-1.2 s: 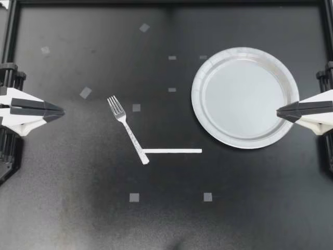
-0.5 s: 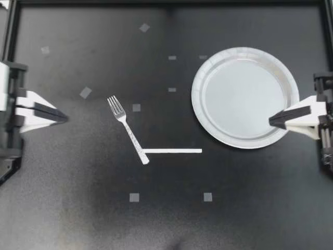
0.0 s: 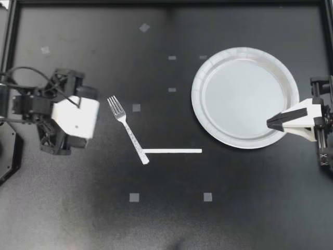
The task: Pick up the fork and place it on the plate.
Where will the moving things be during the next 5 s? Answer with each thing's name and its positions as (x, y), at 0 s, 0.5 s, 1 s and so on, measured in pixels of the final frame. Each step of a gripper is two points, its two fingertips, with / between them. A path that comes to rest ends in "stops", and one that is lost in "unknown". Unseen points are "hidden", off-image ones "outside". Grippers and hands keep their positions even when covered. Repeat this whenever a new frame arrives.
silver fork: (127, 129) (127, 129) (127, 129) (127, 129) (131, 128) (152, 119) (178, 106) (196, 115) (213, 124) (220, 130) (220, 129)
robot's left gripper: (98, 117)/(97, 121) (129, 119)/(113, 143) (137, 117)/(121, 139) (137, 120)/(124, 138) (132, 125)/(127, 132) (153, 117)/(153, 120) (174, 101)/(175, 103) (204, 126)/(205, 126) (215, 126)/(217, 126) (221, 132)/(222, 133) (221, 126)/(222, 127)
robot's right gripper: (273, 122)/(273, 122) (275, 123)/(275, 123) (275, 123)/(275, 123) (275, 124)/(275, 124) (275, 123)/(275, 123) (274, 116)/(274, 116) (268, 106)/(274, 66) (250, 77)/(258, 52) (246, 93)/(254, 71) (237, 93)/(241, 76) (238, 87)/(238, 83)

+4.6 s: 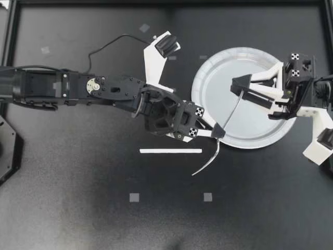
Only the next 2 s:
silver fork: (220, 131) (220, 129) (218, 129) (216, 130) (253, 110)
robot's left gripper: (221, 132)/(222, 132) (221, 125)/(222, 127) (210, 110)/(228, 126) (209, 85)/(224, 109) (205, 122)/(198, 166)
robot's right gripper: (237, 90)/(239, 80) (238, 87)/(238, 83) (239, 85)/(240, 80) (243, 98)/(243, 93) (293, 95)/(293, 89)

